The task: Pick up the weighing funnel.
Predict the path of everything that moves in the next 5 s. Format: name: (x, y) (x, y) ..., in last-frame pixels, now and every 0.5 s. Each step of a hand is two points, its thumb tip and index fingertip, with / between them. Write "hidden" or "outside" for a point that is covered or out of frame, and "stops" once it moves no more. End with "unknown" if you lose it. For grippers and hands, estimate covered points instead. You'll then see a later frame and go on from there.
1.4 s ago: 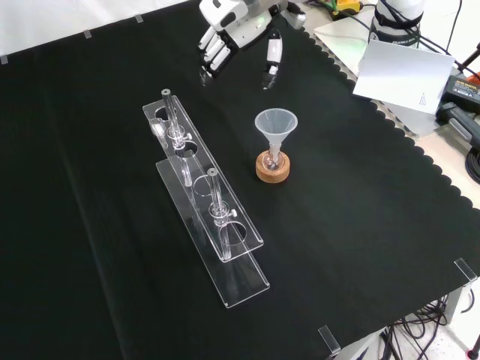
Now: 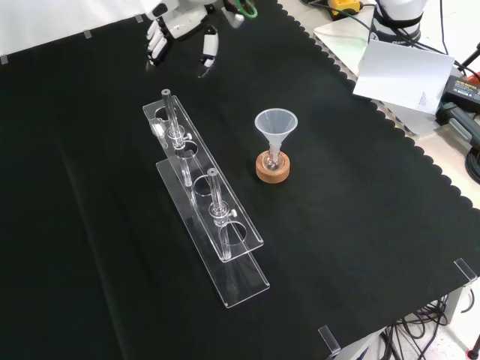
white five-fingered robot hand: (200, 76)/(150, 71) (181, 92)/(134, 88) (177, 105)/(130, 105) (181, 112)/(136, 113) (183, 118)/(140, 121) (180, 121)/(139, 124) (176, 121)/(138, 125) (172, 122)/(141, 126) (168, 123)/(145, 127) (166, 125)/(147, 129) (165, 126)/(150, 130)

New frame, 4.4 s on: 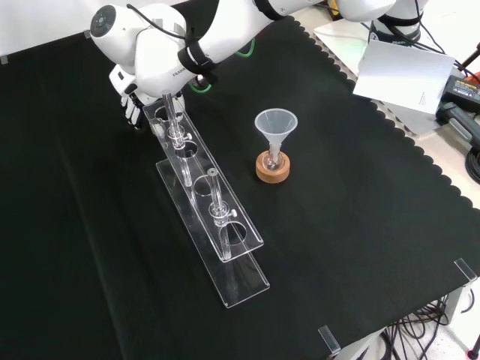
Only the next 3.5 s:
small clear glass weighing funnel: (158, 130) (158, 130) (158, 130) (159, 129) (155, 116) (158, 106) (167, 96) (177, 84)
white five-fingered robot hand: (167, 124)/(147, 129) (165, 126)/(149, 130) (165, 127)/(151, 130) (167, 124)/(151, 127) (162, 110)/(147, 113) (165, 101)/(150, 103) (175, 94)/(159, 93) (185, 83)/(168, 80)

